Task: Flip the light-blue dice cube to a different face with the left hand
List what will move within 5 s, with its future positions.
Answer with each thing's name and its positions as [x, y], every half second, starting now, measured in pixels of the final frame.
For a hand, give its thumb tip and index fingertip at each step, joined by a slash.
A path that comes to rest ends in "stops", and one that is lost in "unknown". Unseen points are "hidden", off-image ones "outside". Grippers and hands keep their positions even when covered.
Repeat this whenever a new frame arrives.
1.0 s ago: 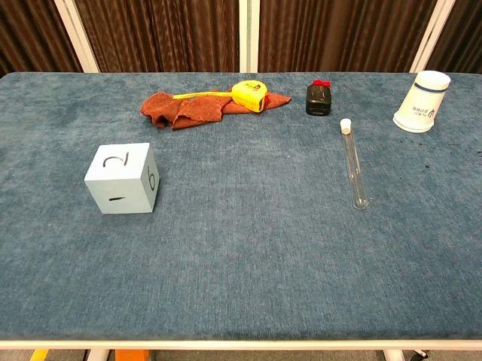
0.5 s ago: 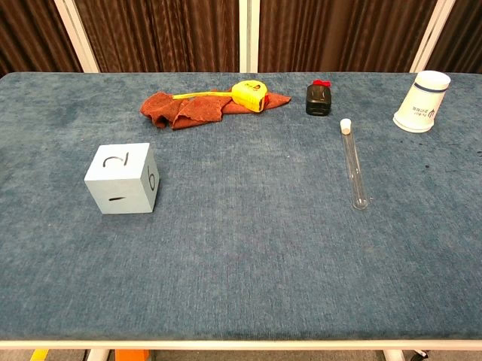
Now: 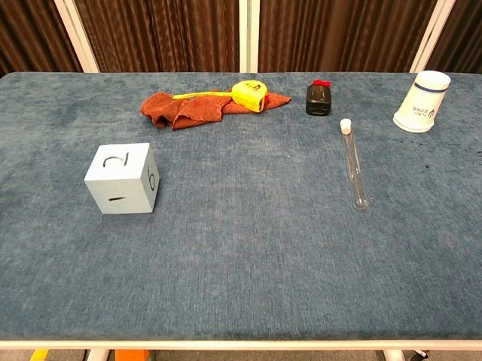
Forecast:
light-blue dice cube: [124, 178] [124, 178] [124, 178] [126, 178] [132, 175] [138, 170] [139, 162] [139, 157] [133, 158] [133, 162] [125, 149]
left robot hand: outside [15, 220]/[40, 205] [55, 205]/[109, 196] [88, 188]/[135, 186] [107, 175]/[150, 176] [121, 158]/[160, 162] [131, 148]/[166, 153] [134, 140]/[166, 146] [127, 139]/[159, 147] [133, 144]/[163, 153] [114, 117]/[143, 120]

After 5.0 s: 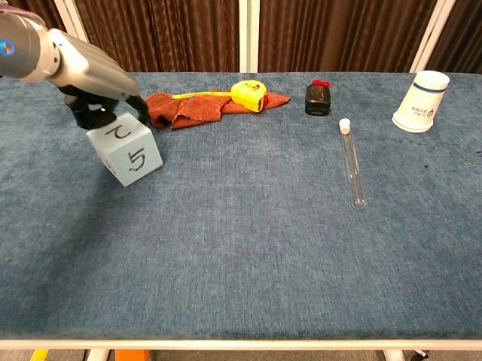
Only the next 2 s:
light-blue dice cube: [125, 149] [105, 138] [110, 140] [111, 143] [111, 144]
left robot hand: [114, 117]/[143, 120] [73, 111]/[101, 108] [75, 111]/[103, 110] [78, 109]/[105, 112] [58, 73]/[91, 63]

